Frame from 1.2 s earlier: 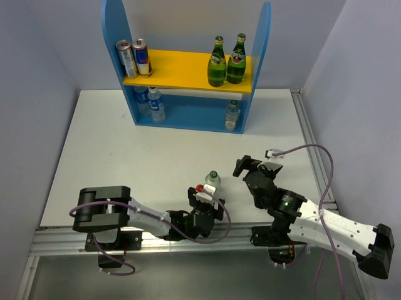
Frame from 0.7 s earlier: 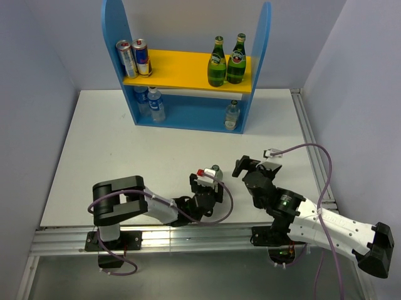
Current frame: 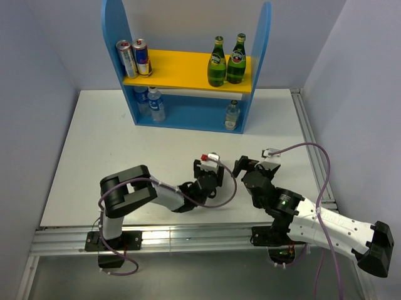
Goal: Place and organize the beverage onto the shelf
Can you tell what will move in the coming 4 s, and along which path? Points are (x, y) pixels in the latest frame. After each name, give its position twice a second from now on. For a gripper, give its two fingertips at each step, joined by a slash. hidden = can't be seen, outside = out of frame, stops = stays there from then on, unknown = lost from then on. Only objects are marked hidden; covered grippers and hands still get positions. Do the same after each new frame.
clear glass bottle with green cap: (211, 167) hidden hidden hidden (216, 113) stops
robot's left gripper: (206, 164)/(221, 168) (194, 122)/(208, 122) (210, 114)/(223, 115) (208, 113)/(226, 113) (202, 120)/(221, 121) (199, 134)/(219, 136) (155, 151)/(180, 148) (89, 146)/(109, 137) (89, 147)/(111, 140)
robot's right gripper: (237, 161)/(258, 165) (236, 161)/(257, 165) (236, 161)/(257, 165) (235, 161)/(256, 165) (235, 161)/(256, 165) (234, 162)/(256, 166) (233, 144)/(255, 147) (269, 127)/(291, 127) (265, 134)/(287, 132)

